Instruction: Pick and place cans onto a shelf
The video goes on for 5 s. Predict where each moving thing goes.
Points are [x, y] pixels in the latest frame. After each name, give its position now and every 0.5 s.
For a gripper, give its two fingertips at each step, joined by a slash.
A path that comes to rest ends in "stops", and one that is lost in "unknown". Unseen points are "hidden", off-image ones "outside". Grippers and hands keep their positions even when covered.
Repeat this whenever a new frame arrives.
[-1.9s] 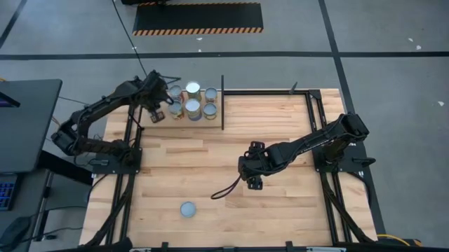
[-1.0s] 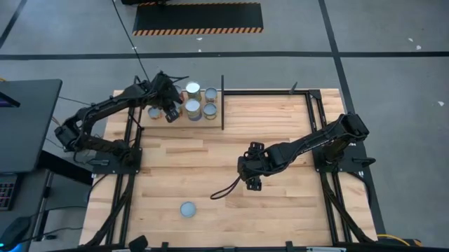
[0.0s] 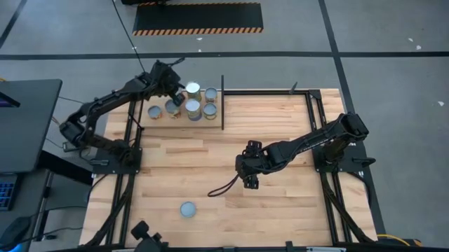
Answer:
robot's left gripper: [179, 88]/[179, 88] [175, 88]/[175, 88] [175, 85]/[175, 85] [174, 87]/[174, 87] [175, 84]/[175, 85] [191, 132]/[191, 132] [188, 188]/[188, 189] [176, 210]/[176, 214] [185, 198]/[183, 218] [190, 202]/[186, 222] [192, 197]/[189, 216]
robot's right gripper: [242, 175]/[244, 157] [243, 175]/[245, 157] [243, 175]/[245, 157] [243, 175]/[245, 157] [244, 175]/[245, 157] [237, 179]/[237, 161] [244, 184]/[245, 166] stops

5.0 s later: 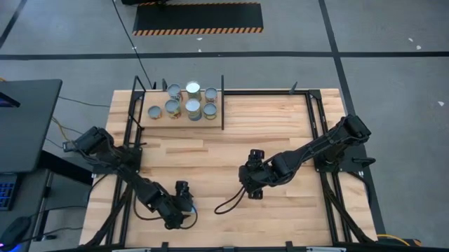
short blue-label can: [189, 209] [195, 202] [205, 193] [209, 186] [209, 182] [210, 179] [215, 179] [210, 181] [206, 183] [208, 185] [209, 187]
robot's left gripper: [193, 197]/[190, 216] [199, 199]/[197, 206] [212, 188]/[212, 197] [212, 181]/[212, 190] [210, 178]/[211, 187] [210, 174]/[211, 186] [198, 168]/[200, 187] [190, 169]/[192, 184] [189, 166]/[192, 182] [188, 165]/[192, 180] [194, 173]/[198, 188]
robot's right gripper: [245, 184]/[246, 165] [241, 180]/[243, 162] [223, 198]/[223, 178] [211, 191]/[213, 170] [209, 184]/[210, 172] [209, 182]/[209, 173] [221, 175]/[220, 168] [213, 176]/[211, 171] [212, 176]/[208, 172] [214, 182]/[207, 175] [227, 192]/[221, 178]

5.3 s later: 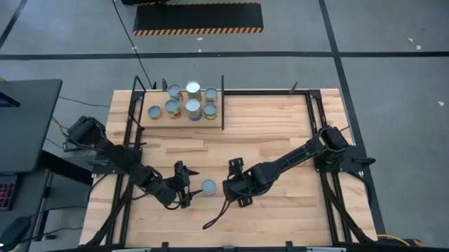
robot's left gripper: [199, 174]/[203, 191] [204, 178]/[206, 191] [206, 174]/[207, 193] [210, 176]/[211, 195] [211, 178]/[212, 197] [211, 182]/[212, 196] [211, 182]/[211, 197] [209, 185]/[210, 199] [210, 184]/[210, 199] [209, 184]/[209, 198] [196, 164]/[196, 178]
robot's right gripper: [233, 189]/[230, 174] [244, 185]/[242, 169] [256, 183]/[255, 168] [261, 188]/[259, 173] [259, 189]/[258, 174] [259, 187]/[257, 172] [259, 185]/[257, 170] [260, 186]/[258, 171] [260, 186]/[258, 171] [260, 186]/[259, 171] [259, 183]/[259, 167]

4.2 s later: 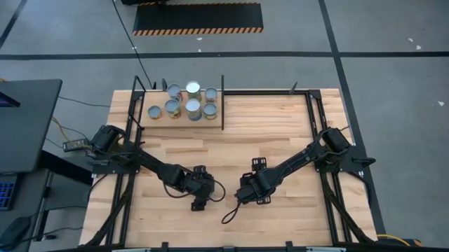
short blue-label can: [207, 188] hidden hidden hidden hidden [150, 86] [154, 90] [155, 90] [156, 93] stops
robot's left gripper: [210, 183]/[209, 199] [209, 184]/[208, 198] [176, 142]/[177, 156] [154, 99]/[158, 112] [152, 89]/[154, 101] [152, 82]/[155, 94] [156, 88]/[163, 97] [156, 87]/[163, 94] [156, 88]/[163, 96] [154, 92]/[162, 100] [153, 91]/[161, 100]
robot's right gripper: [260, 186]/[258, 171] [262, 185]/[260, 170] [258, 182]/[256, 167] [253, 168]/[251, 153] [260, 158]/[259, 143] [263, 146]/[265, 131] [264, 148]/[265, 133] [266, 150]/[268, 135] stops

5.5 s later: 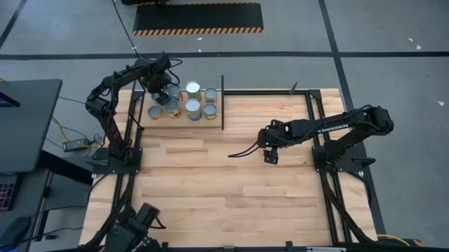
robot's left gripper: [153, 91]/[161, 102] [151, 91]/[159, 102] [150, 92]/[156, 97] [157, 91]/[157, 91] [159, 91]/[159, 91] [155, 93]/[155, 93] [172, 85]/[172, 85] [187, 107]/[187, 109] [196, 128]/[195, 130] [185, 131]/[185, 133] [181, 130]/[181, 132]
robot's right gripper: [264, 151]/[267, 137] [264, 151]/[266, 137] [264, 151]/[267, 137] [264, 151]/[266, 137] [264, 152]/[266, 138] [263, 151]/[265, 137] [246, 145]/[248, 130] [237, 145]/[237, 129] [242, 151]/[243, 136] [258, 146]/[259, 132] [271, 144]/[272, 134]

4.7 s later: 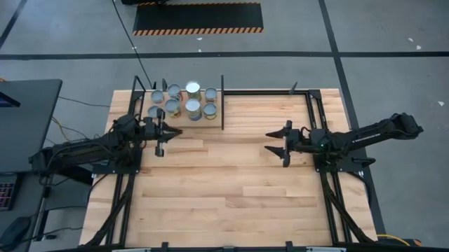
robot's left gripper: [183, 131]/[182, 133] [177, 129]/[177, 131] [171, 137]/[171, 138] [176, 143]/[176, 144] [174, 143]/[174, 145] [176, 141]/[176, 143] stops
robot's right gripper: [263, 146]/[265, 134] [274, 145]/[274, 138] [274, 145]/[274, 139] [273, 143]/[274, 139] [278, 144]/[278, 144] [278, 145]/[278, 145] [278, 143]/[278, 141] stops

